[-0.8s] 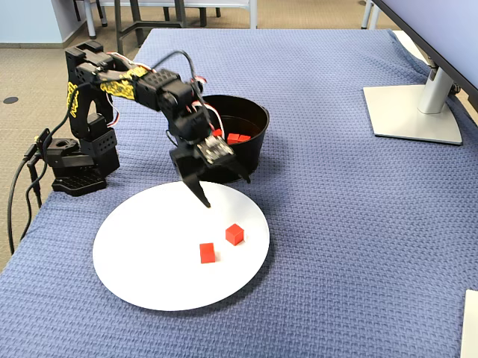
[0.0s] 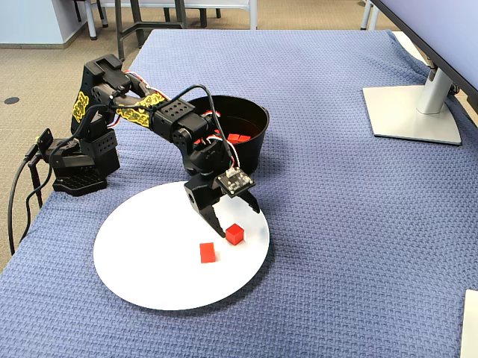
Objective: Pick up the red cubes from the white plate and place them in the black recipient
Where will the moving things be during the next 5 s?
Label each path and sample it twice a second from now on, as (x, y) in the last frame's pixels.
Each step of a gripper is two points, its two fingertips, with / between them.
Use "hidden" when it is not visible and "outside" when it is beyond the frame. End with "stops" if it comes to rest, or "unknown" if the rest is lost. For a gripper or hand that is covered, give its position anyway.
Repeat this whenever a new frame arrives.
red cube: (235, 234) (233, 236) (231, 237) (229, 226) (220, 154) (217, 125) (219, 132) (220, 139) stops
gripper: (229, 240)/(254, 225) (231, 251)/(248, 239) (228, 252)/(241, 243) (230, 241)/(232, 239) (216, 164)/(218, 163) (219, 117)/(227, 107) (217, 152)/(241, 131) (207, 214)/(236, 199) (201, 241)/(222, 236) (195, 253)/(215, 250) (195, 259)/(211, 257)

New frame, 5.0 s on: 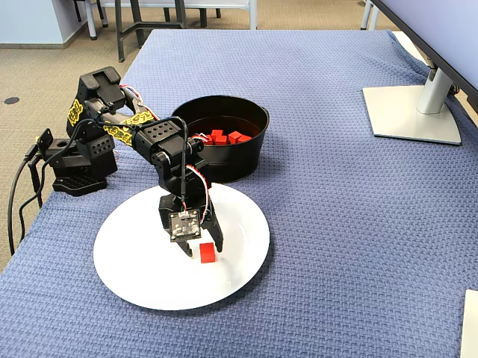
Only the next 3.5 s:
red cube: (207, 253) (199, 254) (206, 193) (218, 161) (228, 136) stops
gripper: (195, 259)/(211, 257) (197, 258)/(200, 258) (204, 197)/(207, 196) (222, 108)/(224, 106) (217, 98)/(234, 77) (180, 128)/(190, 120) (160, 181)/(161, 181) (160, 179)/(160, 179)

